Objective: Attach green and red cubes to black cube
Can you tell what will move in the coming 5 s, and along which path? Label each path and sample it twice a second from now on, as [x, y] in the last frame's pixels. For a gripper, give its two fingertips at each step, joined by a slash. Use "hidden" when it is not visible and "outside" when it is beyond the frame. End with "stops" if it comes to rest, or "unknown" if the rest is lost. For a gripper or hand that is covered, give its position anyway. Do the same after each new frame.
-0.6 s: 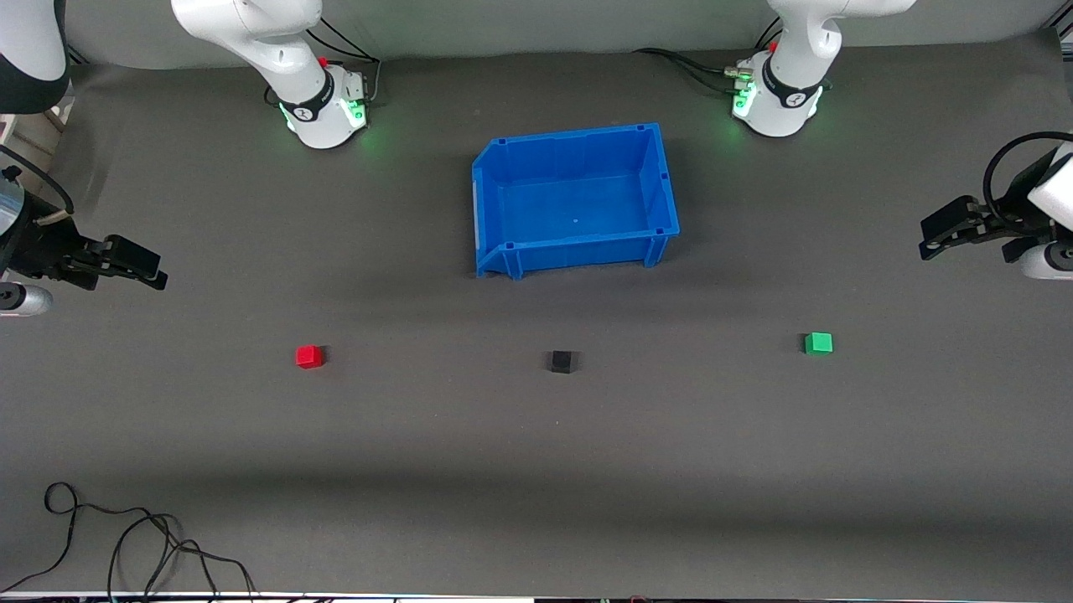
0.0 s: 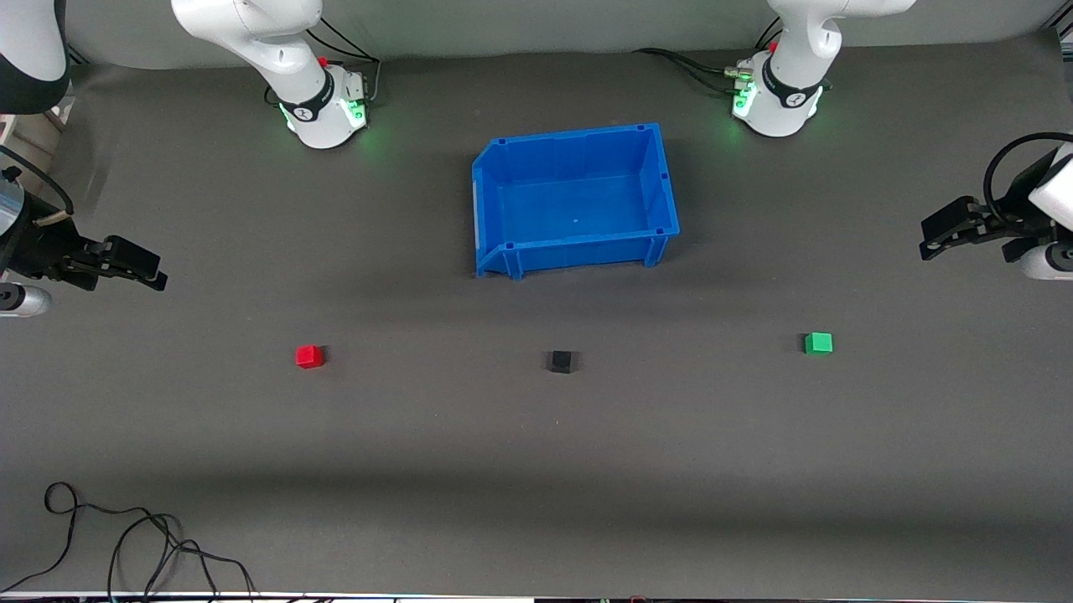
red cube: [308, 357] [308, 357] [308, 357] [308, 357] [308, 357] [308, 357] [308, 357] [308, 357] [308, 349] [323, 355] [367, 363]
green cube: [818, 343] [818, 343] [818, 343] [818, 343] [818, 343] [818, 343] [818, 343] [818, 343] [818, 341] [775, 357] [697, 368]
robot's left gripper: [926, 253]/[1002, 255] [930, 260]/[988, 232] [953, 286]/[970, 230] [939, 311]/[935, 254] [895, 337]/[883, 285] [854, 363]/[843, 316] [835, 367]/[826, 324] [826, 361]/[819, 319] [820, 350]/[817, 331] [812, 373]/[808, 355] [692, 382]/[690, 363]
robot's right gripper: [100, 285]/[163, 285] [123, 275]/[175, 296] [175, 296]/[214, 326] [213, 299]/[232, 340] [250, 309]/[250, 355] [285, 325]/[282, 371] [308, 330]/[306, 374] [311, 327]/[311, 367] [309, 336]/[311, 358] [308, 347]/[308, 365] [369, 353]/[368, 372]

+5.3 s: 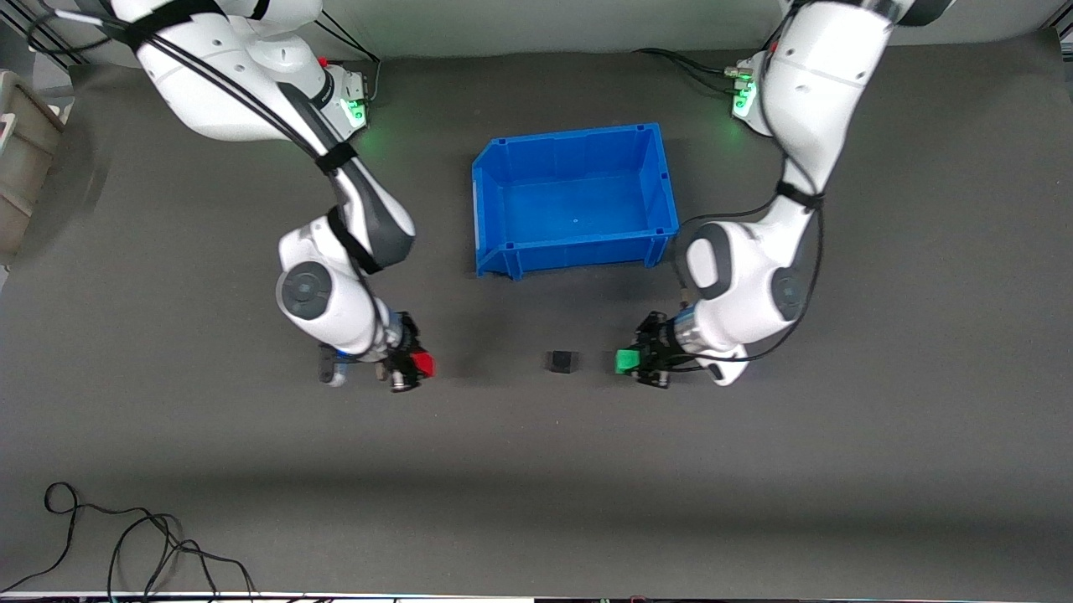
red cube: [421, 365] [497, 375] [529, 372] [541, 369] [547, 363] stops
green cube: [627, 360] [595, 367] [584, 363] stops
robot's left gripper: [626, 373]/[626, 355] [594, 379]/[594, 362] [582, 374]/[582, 357] [580, 377]/[578, 352] [596, 395]/[591, 351] [683, 411]/[680, 364] [774, 395]/[784, 348] [907, 330]/[938, 293] [939, 270]/[989, 245] [917, 248]/[988, 248] [908, 257]/[980, 260]
robot's right gripper: [423, 356]/[423, 376] [497, 366]/[497, 386] [535, 364]/[533, 382] [542, 362]/[539, 381] [549, 355]/[546, 373] [552, 350]/[548, 373] [540, 347]/[533, 391] [429, 331]/[430, 377] [291, 321]/[313, 361] [172, 297]/[218, 319] [99, 271]/[157, 278]

